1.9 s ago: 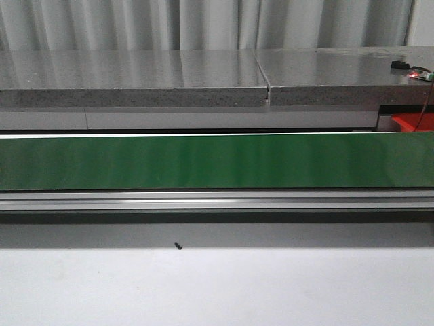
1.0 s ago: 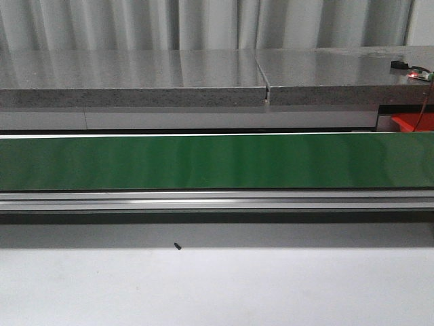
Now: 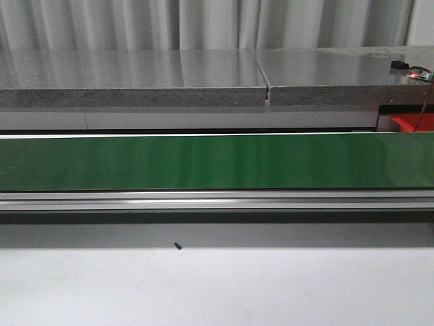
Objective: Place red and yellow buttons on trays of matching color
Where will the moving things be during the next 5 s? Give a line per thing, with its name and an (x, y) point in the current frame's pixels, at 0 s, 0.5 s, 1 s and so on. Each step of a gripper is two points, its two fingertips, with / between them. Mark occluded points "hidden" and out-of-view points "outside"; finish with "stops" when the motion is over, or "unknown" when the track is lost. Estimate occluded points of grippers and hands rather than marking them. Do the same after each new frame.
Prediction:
yellow push button: hidden hidden hidden hidden hidden hidden (1, 164) (4, 156) (9, 149) (22, 148) (35, 148)

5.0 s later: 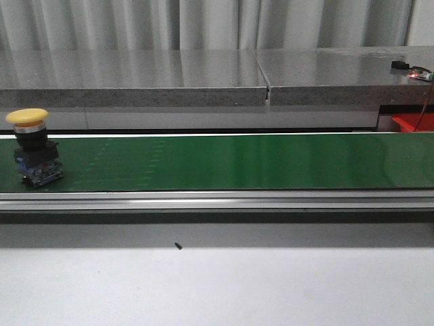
yellow push button: (35, 148) (50, 148) (67, 148) (85, 147) (102, 147) (116, 147) (129, 147) (143, 147) (159, 147) (180, 143) (221, 124)
yellow push button: hidden hidden hidden hidden hidden hidden hidden (1, 154) (4, 142) (14, 138) (33, 138)
robot's right gripper: outside outside outside outside outside outside (365, 26)/(384, 24) (245, 57)/(281, 52) (188, 113)/(218, 105) (169, 138)/(198, 128) (180, 130)/(201, 123)

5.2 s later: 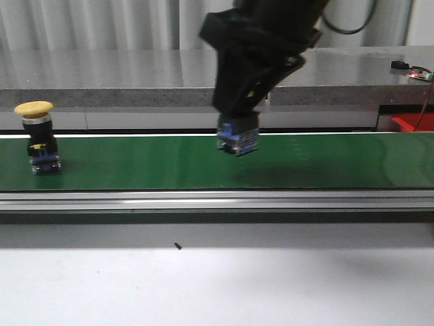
yellow push button: (40, 138) (62, 137) (82, 137) (100, 137) (116, 137) (132, 137) (148, 137) (166, 137) (188, 137) (207, 133) (252, 77)
robot's right gripper: (230, 104)/(251, 100) (393, 72)/(416, 71) outside outside outside outside (392, 81)/(427, 82) (269, 100)/(304, 95) (204, 108)/(237, 100) (201, 128)/(218, 123) (245, 74)/(261, 72)

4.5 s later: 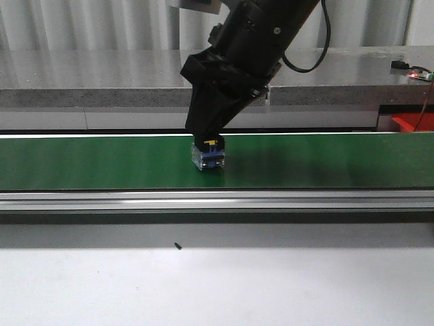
yellow push button: (207, 133) (252, 77) (391, 58) hidden hidden hidden hidden hidden hidden hidden hidden
robot's right gripper: (201, 128)/(218, 123) (245, 74)/(261, 72) (383, 53)/(401, 55) outside outside outside outside outside outside outside outside

